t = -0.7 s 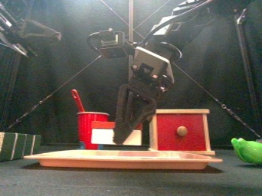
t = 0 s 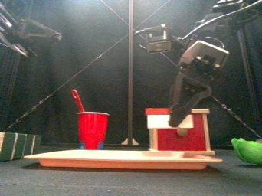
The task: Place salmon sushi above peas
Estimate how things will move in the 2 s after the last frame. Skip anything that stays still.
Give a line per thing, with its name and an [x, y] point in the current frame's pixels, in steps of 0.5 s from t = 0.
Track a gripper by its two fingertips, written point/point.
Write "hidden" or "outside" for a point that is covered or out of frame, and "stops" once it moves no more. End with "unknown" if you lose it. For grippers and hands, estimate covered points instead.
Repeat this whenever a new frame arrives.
salmon sushi block: [169, 118] [208, 130] [224, 145] [227, 150] [227, 150]
right gripper: [173, 126]/[170, 126] [215, 139]/[207, 137] [236, 151]/[220, 147] [242, 153]/[222, 149] [240, 151]/[220, 146]

